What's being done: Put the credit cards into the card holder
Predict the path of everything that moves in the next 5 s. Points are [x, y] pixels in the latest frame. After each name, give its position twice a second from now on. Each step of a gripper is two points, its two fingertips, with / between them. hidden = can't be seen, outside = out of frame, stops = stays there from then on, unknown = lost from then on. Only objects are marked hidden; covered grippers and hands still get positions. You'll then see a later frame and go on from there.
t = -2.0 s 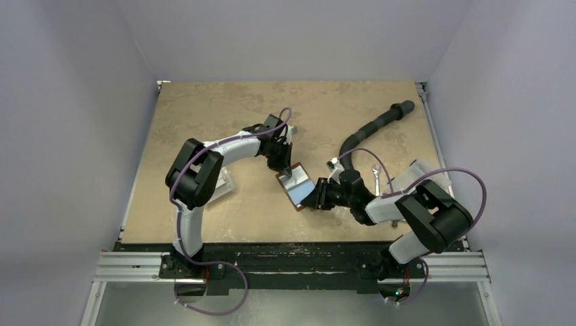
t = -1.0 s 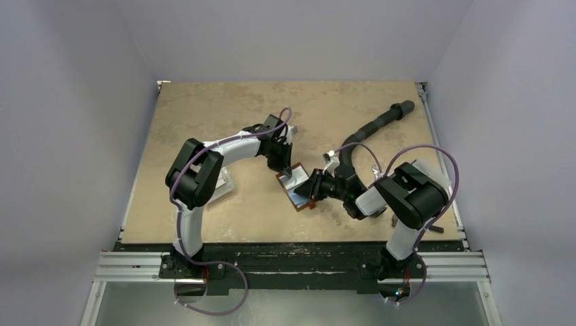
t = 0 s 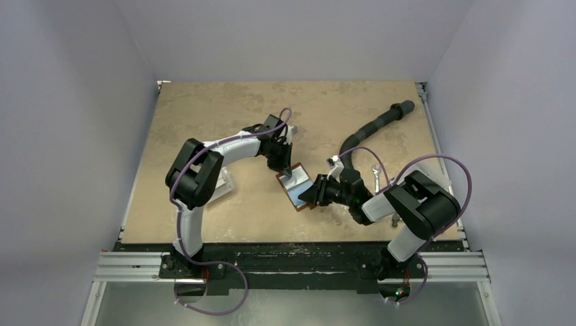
robot's left gripper: [290, 174]/[291, 174] [292, 173]/[293, 173] [292, 172]/[293, 172] [275, 195]/[276, 195] [278, 187]/[291, 186] [282, 174]/[300, 176] [280, 193]/[281, 193] [277, 193]/[278, 193] [281, 190]/[283, 189] [276, 196]/[287, 191] [271, 194]/[289, 190]

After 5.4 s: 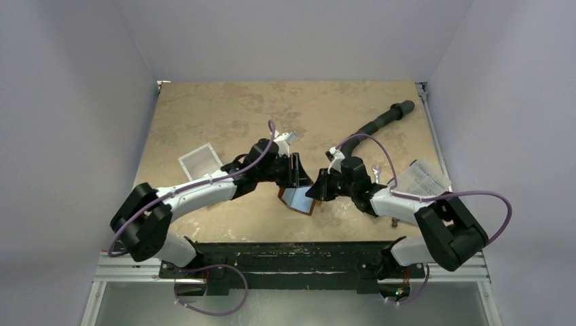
robot's left gripper: [305, 182]/[312, 182] [286, 193]/[288, 193] [283, 187]/[295, 186] [266, 165]/[287, 171] [211, 160]/[237, 170] [206, 167]/[231, 175] [208, 171]/[231, 175] [213, 171]/[236, 171] [220, 169]/[241, 165] [224, 157]/[243, 151] [214, 155]/[227, 151]

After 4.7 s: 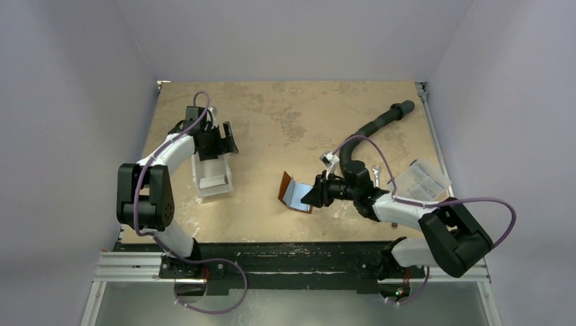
white plastic tray: [212, 167] [207, 171] [202, 171] [199, 171] [199, 169] [202, 169] stops
robot's left gripper: [218, 156]/[237, 151] [213, 153]/[221, 150] [205, 151]/[209, 148] [198, 151]/[201, 148] [200, 151]/[202, 147] [202, 152]/[206, 146] [194, 157]/[215, 144] [199, 168]/[222, 167] [206, 170]/[228, 170] [209, 174]/[231, 174] [211, 175]/[230, 175]
robot's right gripper: [301, 199]/[304, 197] [301, 199]/[304, 197] [301, 200]/[304, 198] [301, 200]/[304, 198] [301, 202]/[304, 200] [293, 190]/[297, 188] [283, 188]/[288, 186] [284, 192]/[288, 190] stops

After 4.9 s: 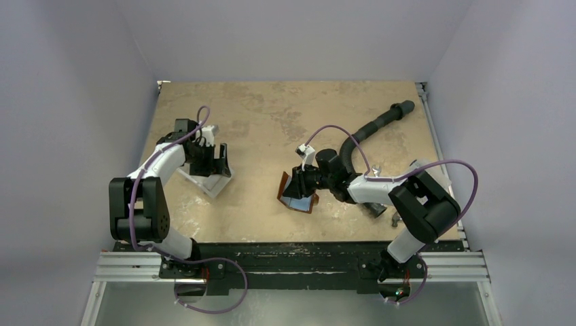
white plastic tray: [203, 169] [206, 173] [208, 175] [210, 176] [210, 176] [210, 177] [212, 178] [214, 178] [217, 178] stops
gold credit card: hidden hidden [219, 181] [220, 182] hidden hidden hidden hidden [225, 178] [224, 177] [219, 162]
robot's left gripper: [211, 175]/[230, 174] [214, 175]/[228, 174] [216, 175]/[225, 174] [217, 175]/[228, 174] [217, 175]/[229, 174] [216, 180]/[236, 177] [222, 179]/[235, 177] [225, 178]/[232, 177] [226, 176]/[231, 176] [225, 173]/[228, 172] [219, 164]/[220, 164]

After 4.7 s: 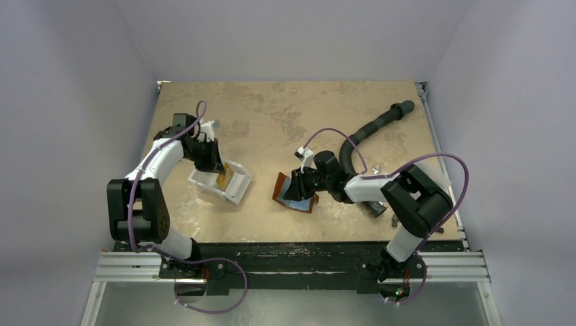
gold credit card: [224, 176] [215, 151] [275, 163] [291, 182] [292, 197] [286, 193] [281, 189] [282, 191] [283, 193] [285, 191] [287, 189]
robot's left gripper: [224, 171]/[225, 171] [215, 146]/[216, 146] [270, 146]/[270, 146] [305, 184]/[306, 185] [294, 193]/[294, 193] [281, 182]/[282, 182] [283, 184]/[283, 184] [280, 186]/[281, 186] [283, 187]/[284, 187] [285, 186]/[285, 186] [286, 182]/[287, 182]
robot's right gripper: [284, 197]/[288, 194] [284, 197]/[288, 195] [289, 189]/[296, 186] [305, 200]/[307, 199] [304, 199]/[305, 199] [303, 197]/[303, 197] [298, 197]/[300, 197] stops

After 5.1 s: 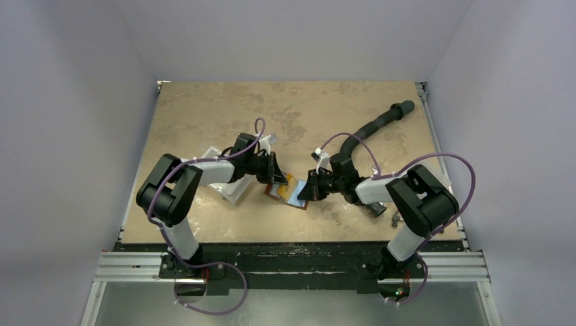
brown card holder with blue sleeves: [288, 191] [287, 191] [287, 191] [286, 192] [292, 192] [300, 193] [307, 194] stops
gold credit card: [287, 188] [286, 188] [285, 189] [286, 190] [292, 190] [300, 191] [307, 191] [312, 191] stops
robot's left gripper: [286, 182]/[287, 182] [287, 183]/[287, 183] [285, 186]/[294, 187] [281, 187]/[292, 190] [289, 187]/[299, 189] [295, 193]/[303, 194] [304, 195]/[311, 197] [304, 196]/[311, 198] [305, 196]/[311, 197] [309, 193]/[314, 193] [309, 191]/[315, 191]
robot's right gripper: [298, 197]/[299, 196] [298, 197]/[299, 196] [298, 196]/[299, 196] [298, 196]/[299, 196] [299, 197]/[300, 196] [309, 195]/[314, 195] [314, 192]/[324, 193] [319, 190]/[334, 193] [322, 191]/[330, 192] stops

